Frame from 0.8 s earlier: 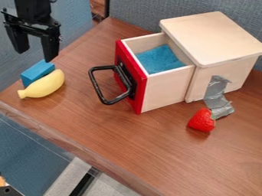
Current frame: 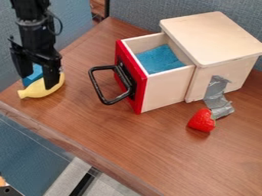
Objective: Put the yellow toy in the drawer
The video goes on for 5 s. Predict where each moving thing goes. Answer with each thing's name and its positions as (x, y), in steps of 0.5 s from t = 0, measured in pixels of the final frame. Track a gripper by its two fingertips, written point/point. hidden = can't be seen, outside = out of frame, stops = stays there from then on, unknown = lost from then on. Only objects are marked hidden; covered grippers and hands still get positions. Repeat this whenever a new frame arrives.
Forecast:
yellow toy banana: (44, 86) (45, 88) (46, 88) (44, 83) (35, 67) (25, 49) (55, 44) (95, 43) (129, 42) (146, 39) (154, 39)
blue arch block: (38, 73) (36, 73) (34, 71) stops
black robot gripper: (27, 76)/(50, 88) (31, 85)/(51, 98) (36, 87)/(55, 99) (39, 81)/(56, 92) (32, 65)/(51, 76) (22, 48)/(44, 59) (51, 44)/(73, 54) (89, 43)/(111, 52) (120, 44)/(142, 52) (136, 44)/(159, 49) (144, 44)/(167, 46)

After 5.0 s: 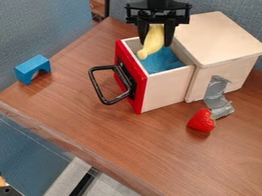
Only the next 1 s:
yellow toy banana: (154, 39) (157, 48) (159, 56)
black robot gripper: (144, 44)/(167, 46) (127, 39)/(155, 40) (110, 34)/(142, 33)

